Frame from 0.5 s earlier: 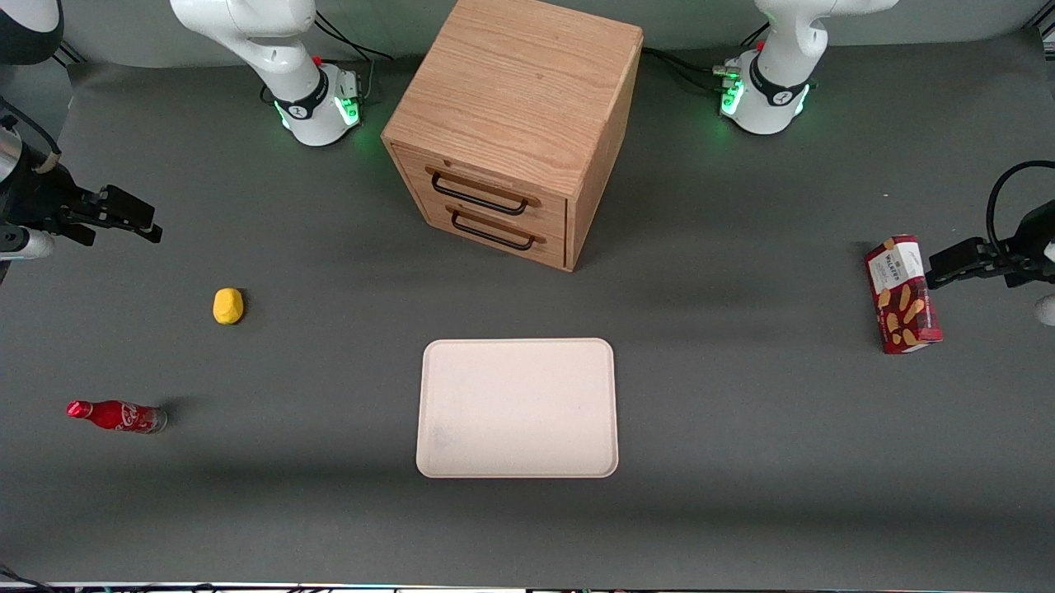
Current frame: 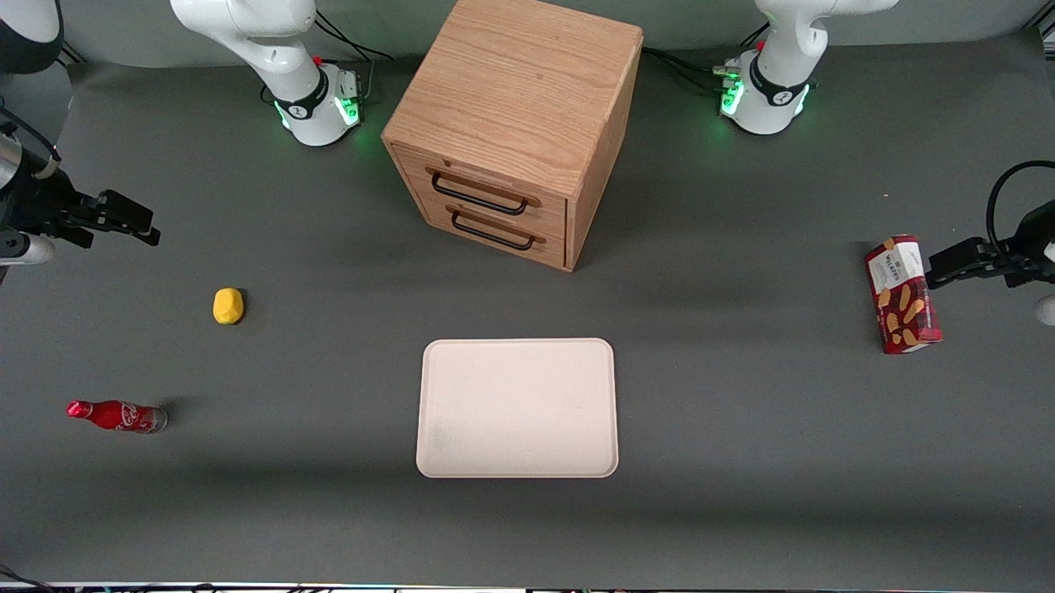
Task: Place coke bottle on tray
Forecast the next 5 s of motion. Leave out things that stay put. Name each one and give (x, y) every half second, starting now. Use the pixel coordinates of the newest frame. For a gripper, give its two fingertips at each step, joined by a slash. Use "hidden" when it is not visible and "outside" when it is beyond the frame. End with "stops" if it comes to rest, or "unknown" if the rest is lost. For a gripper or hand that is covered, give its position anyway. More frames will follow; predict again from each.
red coke bottle: (122, 417) (122, 417) (122, 417) (122, 417) (122, 417) (122, 417) (122, 417) (122, 418) (126, 407) (133, 388) (151, 369)
gripper: (95, 242)/(156, 240) (37, 305)/(101, 292) (11, 372)/(73, 351) (29, 412)/(83, 389) (50, 424)/(101, 402) (59, 425)/(109, 404) (74, 421)/(111, 405) (85, 418)/(105, 410) (82, 424)/(103, 415) (68, 401)/(90, 392) (97, 370)/(120, 361)

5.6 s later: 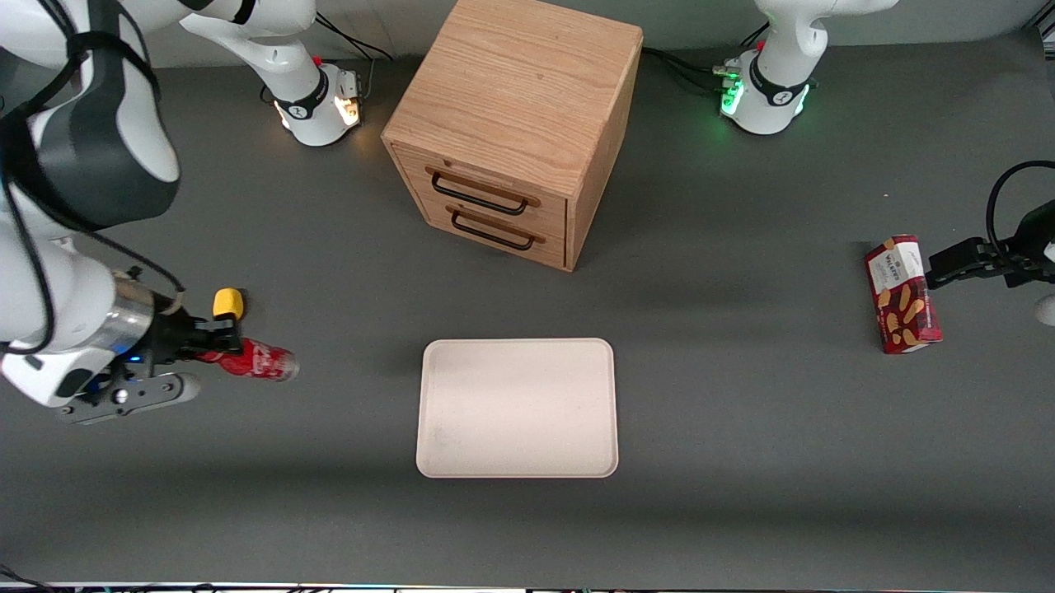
red coke bottle: (254, 359) (352, 401) (405, 420) (439, 431) stops
gripper: (215, 356)/(240, 350) (323, 393)/(347, 389) (386, 422)/(407, 418) (413, 423)/(433, 419) (416, 423)/(435, 419) (412, 429)/(446, 422) (405, 431)/(455, 420) (374, 429)/(426, 421) (297, 371)/(353, 369) (198, 280)/(257, 283) (132, 233)/(190, 237)

